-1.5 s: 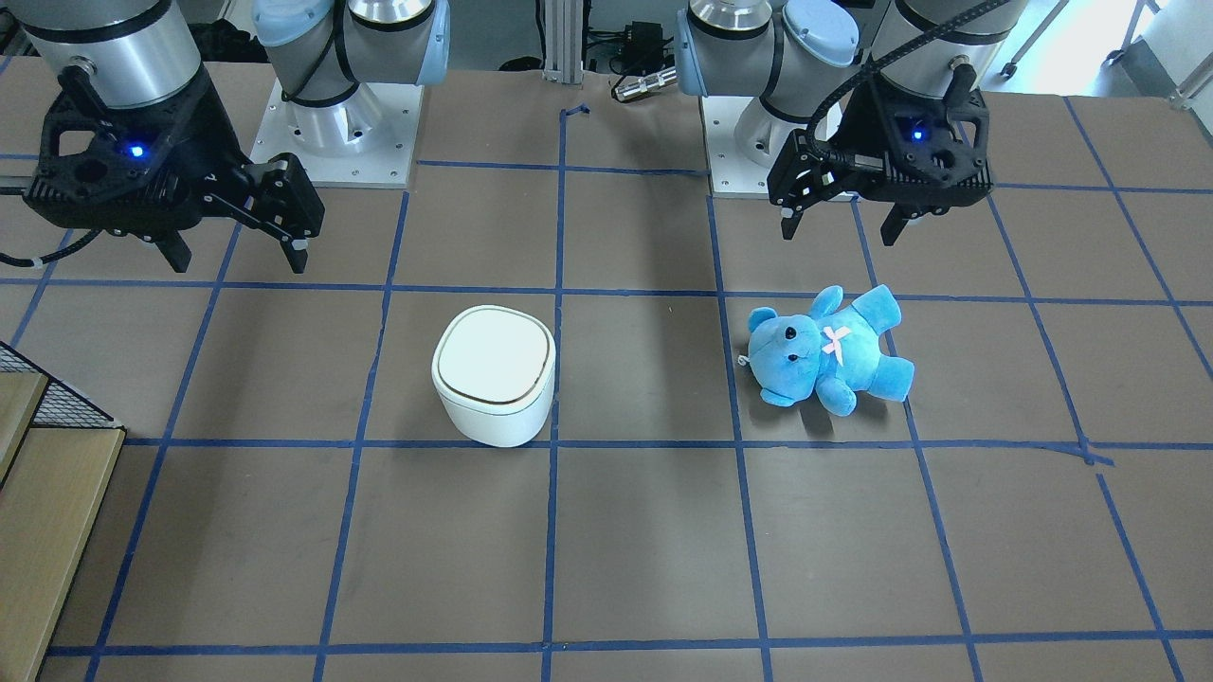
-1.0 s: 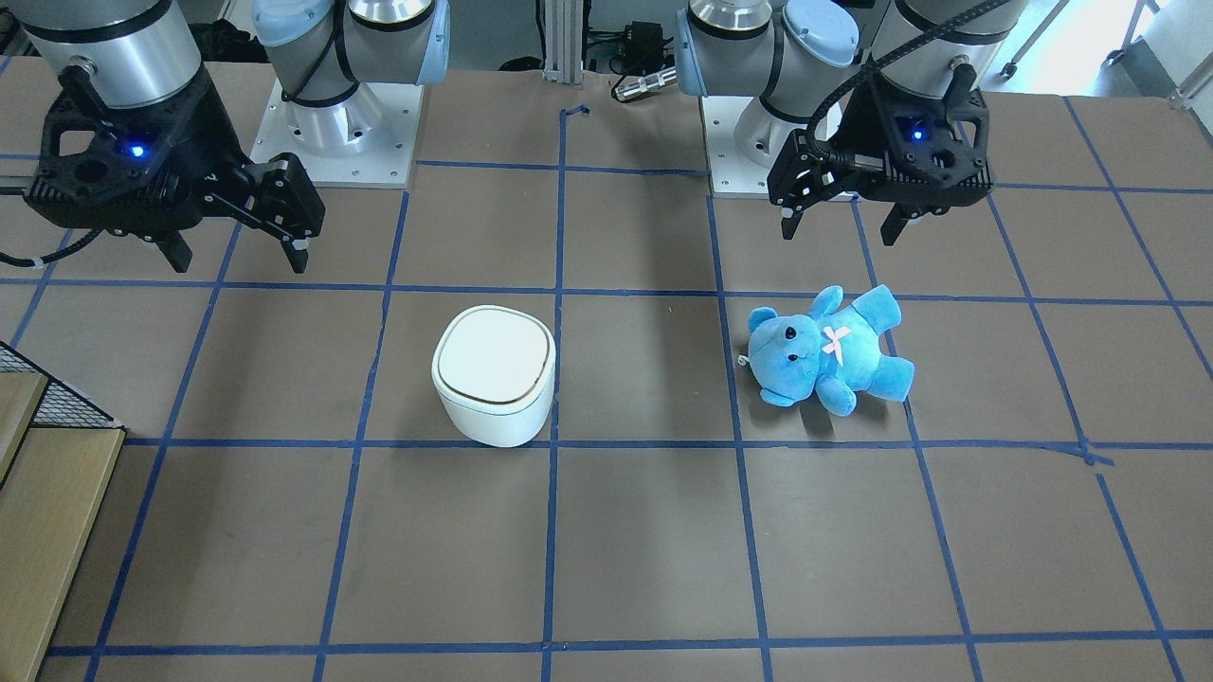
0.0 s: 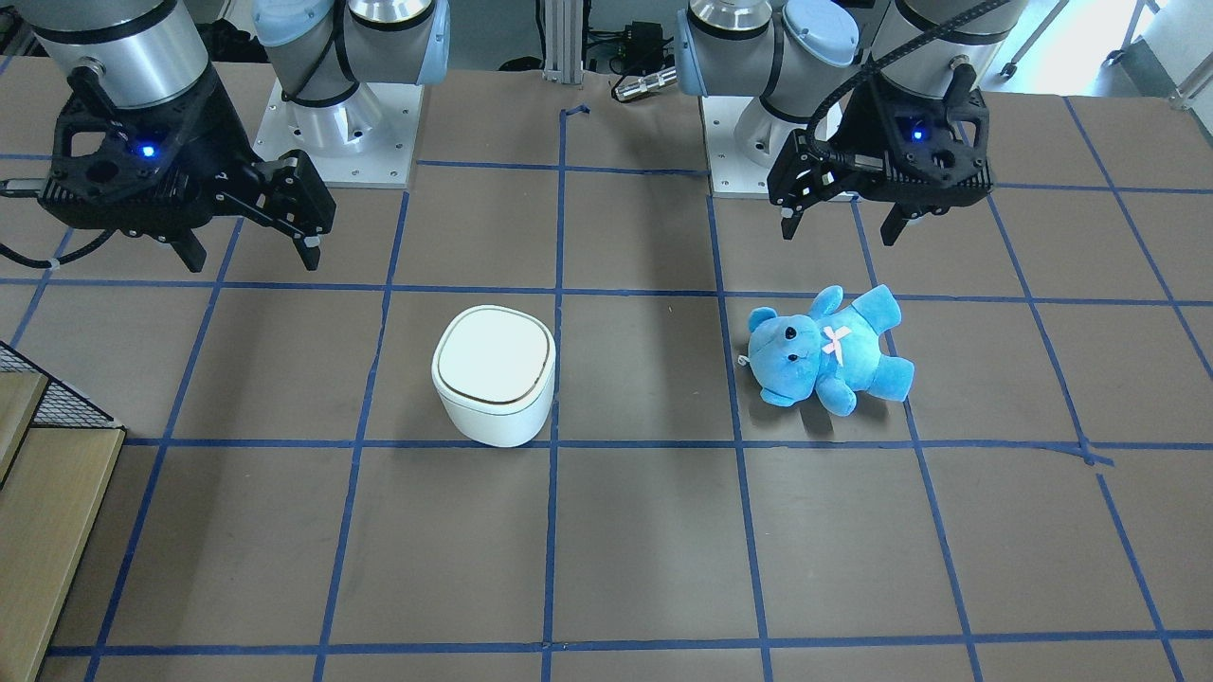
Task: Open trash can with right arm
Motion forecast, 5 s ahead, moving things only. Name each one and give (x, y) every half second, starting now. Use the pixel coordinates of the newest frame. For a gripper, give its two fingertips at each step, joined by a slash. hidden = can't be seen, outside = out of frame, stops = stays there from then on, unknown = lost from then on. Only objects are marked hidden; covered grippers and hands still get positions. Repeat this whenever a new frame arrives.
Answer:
robot's right gripper: (329, 257)/(229, 256) (349, 256)/(253, 253) (423, 253)/(333, 245) (492, 255)/(451, 253) (477, 255)/(477, 255) (475, 293)/(475, 293) (477, 323)/(477, 323) (478, 332)/(478, 332) (478, 327)/(478, 327) (475, 324)/(475, 324) (466, 292)/(466, 292)

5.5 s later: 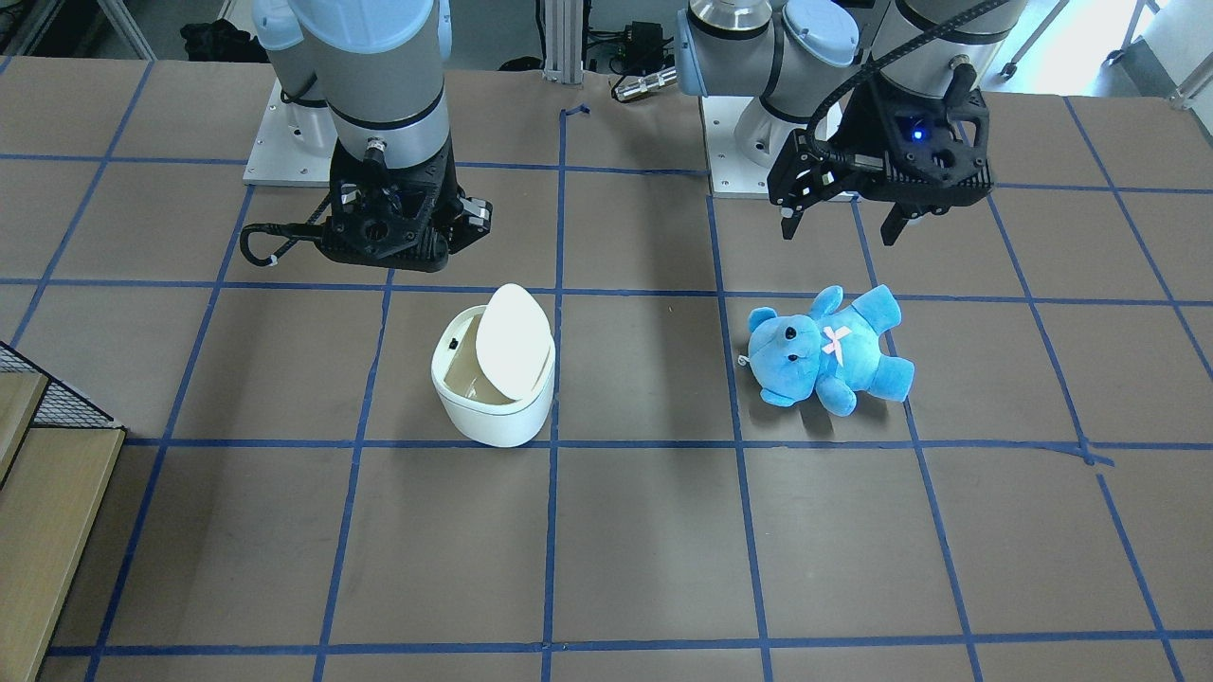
robot's right gripper: (439, 258)/(439, 258) (368, 262)/(360, 262) (338, 261)/(262, 269) (328, 252)/(227, 266) (323, 218)/(220, 233) (323, 204)/(222, 223) (329, 220)/(229, 236) (333, 223)/(233, 238) (303, 238)/(201, 248) (303, 239)/(201, 243) (325, 240)/(226, 240)

